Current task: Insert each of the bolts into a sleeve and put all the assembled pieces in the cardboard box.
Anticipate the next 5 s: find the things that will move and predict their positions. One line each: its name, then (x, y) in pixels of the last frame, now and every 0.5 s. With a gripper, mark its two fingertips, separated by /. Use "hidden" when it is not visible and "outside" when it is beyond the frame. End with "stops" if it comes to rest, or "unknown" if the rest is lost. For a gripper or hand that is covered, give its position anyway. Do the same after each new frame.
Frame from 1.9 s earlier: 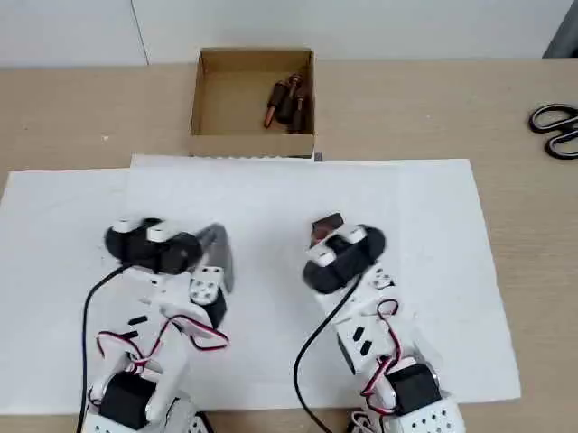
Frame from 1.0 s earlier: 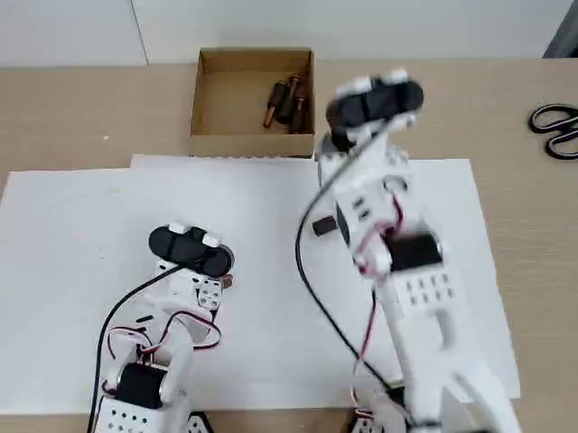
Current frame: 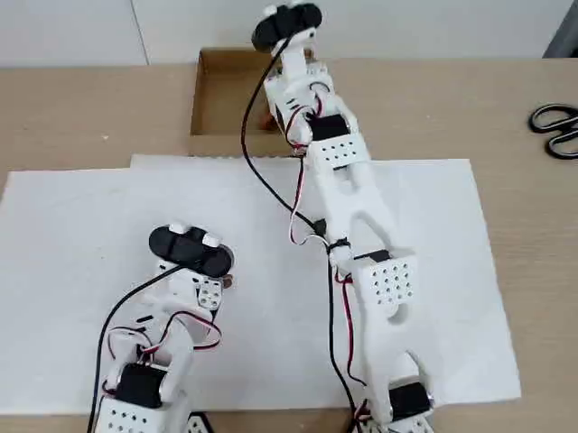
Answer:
black sleeve: (328, 225) (328, 225) (328, 225) (328, 225) (328, 225) hidden hidden (329, 220) (356, 204) (399, 197) (429, 239)
left gripper: (216, 247)/(224, 249) (216, 247)/(224, 249) (216, 247)/(224, 249) (216, 247)/(224, 249) (212, 244)/(220, 246) (200, 241)/(208, 242) (198, 240)/(206, 242) (198, 240)/(206, 242) (196, 238)/(204, 240) (181, 233)/(190, 234) (171, 214)/(181, 215)
right gripper: (275, 78)/(305, 63) (291, 103)/(317, 92) (310, 154)/(331, 138) (328, 212)/(339, 186) (333, 230)/(335, 202) (327, 234)/(326, 211) (325, 233)/(324, 215) (327, 230)/(325, 213) (352, 210)/(355, 195) (389, 202)/(401, 191) (418, 240)/(434, 234)

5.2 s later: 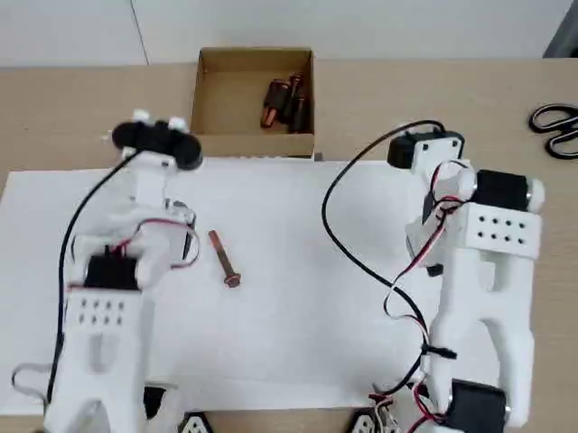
copper bolt: (224, 260) (224, 260) (224, 260) (224, 260) (224, 260) (224, 260) (200, 247) (161, 225) (149, 204) (156, 223) (157, 227)
black sleeve: (438, 265) (455, 309) (476, 320) stops
left gripper: (170, 204)/(181, 205) (204, 242)/(229, 248) (202, 255)/(226, 254) (201, 259)/(229, 258) (203, 269)/(229, 267) (208, 268)/(227, 268) (189, 256)/(203, 253) (154, 236)/(163, 229) (146, 216)/(156, 207) (152, 232)/(161, 226) (149, 224)/(171, 219)
right gripper: (427, 263)/(443, 260) (445, 300)/(461, 306) (465, 310)/(480, 319) stops

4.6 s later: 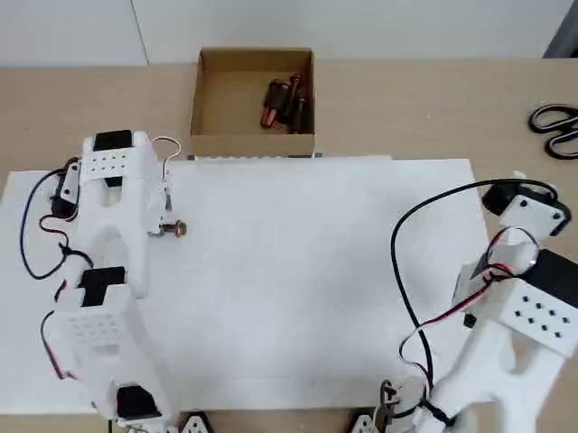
copper bolt: (157, 227) (157, 227) (157, 227) (157, 227) (157, 227) (157, 227) (157, 227) (157, 227) (157, 220) (157, 209) (164, 192)
left gripper: (153, 235)/(163, 229) (148, 221)/(174, 216) (144, 206)/(184, 203) (138, 196)/(188, 201) (139, 204)/(165, 224) (146, 207)/(160, 231) (156, 211)/(167, 237) (165, 216)/(173, 244) (165, 211)/(171, 229) (165, 201)/(170, 213) (168, 185)/(175, 196)
right gripper: (465, 310)/(480, 319) (464, 311)/(480, 320) (464, 312)/(479, 321) (463, 313)/(479, 322) (463, 313)/(479, 322) (463, 313)/(479, 322) (463, 313)/(479, 322) (463, 313)/(479, 322) (463, 313)/(479, 322) (463, 313)/(479, 322) (452, 301)/(469, 308)

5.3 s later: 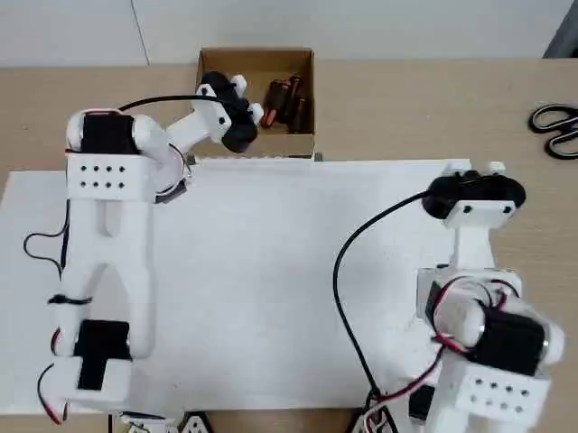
copper bolt: (172, 182) (188, 183) (219, 183) (253, 193) (272, 219) (281, 235) (277, 236) (278, 242) (287, 255) (296, 268) (297, 270)
thin white sheet: (257, 270) (257, 270) (252, 274) (246, 280) (242, 283) stops
left gripper: (172, 176)/(182, 187) (181, 171)/(193, 172) (206, 168)/(219, 163) (237, 176)/(251, 171) (258, 203)/(273, 199) (268, 222)/(284, 218) (264, 221)/(280, 216) (265, 226)/(280, 222) (274, 239)/(288, 239) (283, 252)/(296, 255) (280, 249)/(297, 271)
right gripper: (436, 284)/(454, 286) (381, 254)/(398, 251) (339, 251)/(355, 245) (310, 265)/(326, 257) (296, 272)/(311, 263) (293, 275)/(308, 266) (290, 280)/(305, 271) stops

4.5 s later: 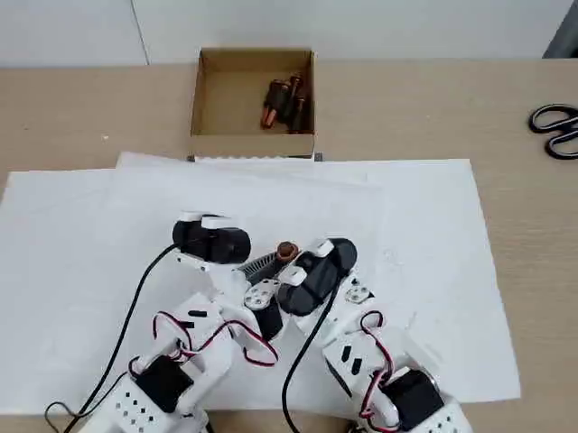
copper bolt: (296, 268) (297, 270) (299, 273) hidden hidden (356, 212) (362, 165) hidden hidden (264, 97) (262, 99)
left gripper: (283, 252)/(296, 255) (280, 249)/(297, 271) (277, 247)/(299, 287) (237, 236)/(254, 260) (188, 223)/(198, 223) (174, 255)/(183, 254) stops
right gripper: (288, 283)/(303, 274) (288, 283)/(303, 274) (288, 283)/(303, 274) (300, 275)/(315, 267) (314, 265)/(330, 257) (344, 207)/(362, 204) (338, 135)/(356, 132) (294, 87)/(311, 81) (277, 83)/(305, 60) (263, 80)/(298, 48) (271, 86)/(298, 67)

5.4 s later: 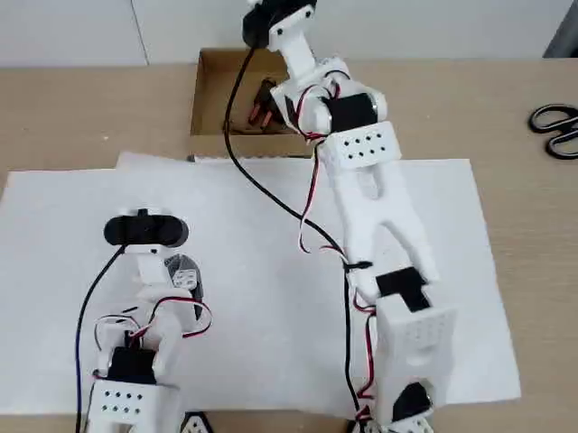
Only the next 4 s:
right gripper: (283, 94)/(304, 82) (321, 104)/(336, 97) (390, 152)/(406, 149) (422, 245)/(434, 245) (401, 273)/(412, 272) (397, 270)/(408, 269) stops

